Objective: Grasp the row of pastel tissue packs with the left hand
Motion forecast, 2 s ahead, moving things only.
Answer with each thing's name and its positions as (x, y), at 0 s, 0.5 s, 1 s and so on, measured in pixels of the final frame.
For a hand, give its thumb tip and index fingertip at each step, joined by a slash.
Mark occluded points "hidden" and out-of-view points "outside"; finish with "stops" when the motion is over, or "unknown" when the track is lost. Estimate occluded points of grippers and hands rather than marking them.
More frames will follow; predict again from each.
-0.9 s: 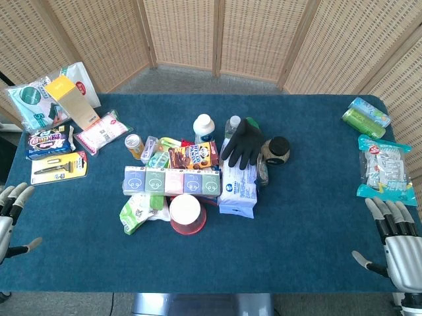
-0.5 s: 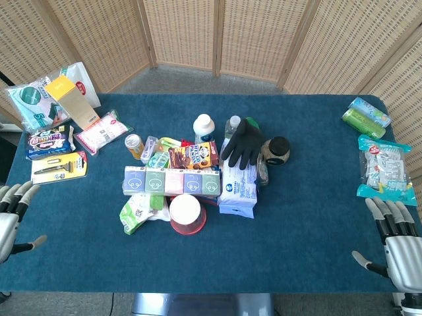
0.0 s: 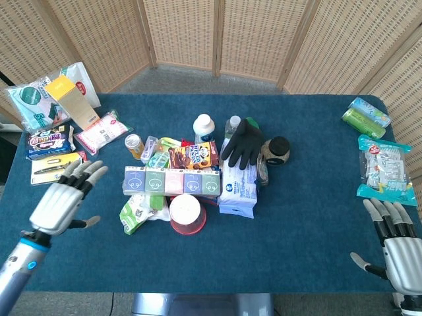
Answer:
row of pastel tissue packs: (171, 182) (171, 182) (171, 180) (170, 172) (168, 163)
left robot hand: (100, 218)/(107, 168) (131, 203)/(142, 156) (146, 193)/(155, 151) (145, 186)/(141, 160) (137, 181)/(131, 154)
right robot hand: (351, 254)/(364, 200) (357, 252)/(373, 198) stops

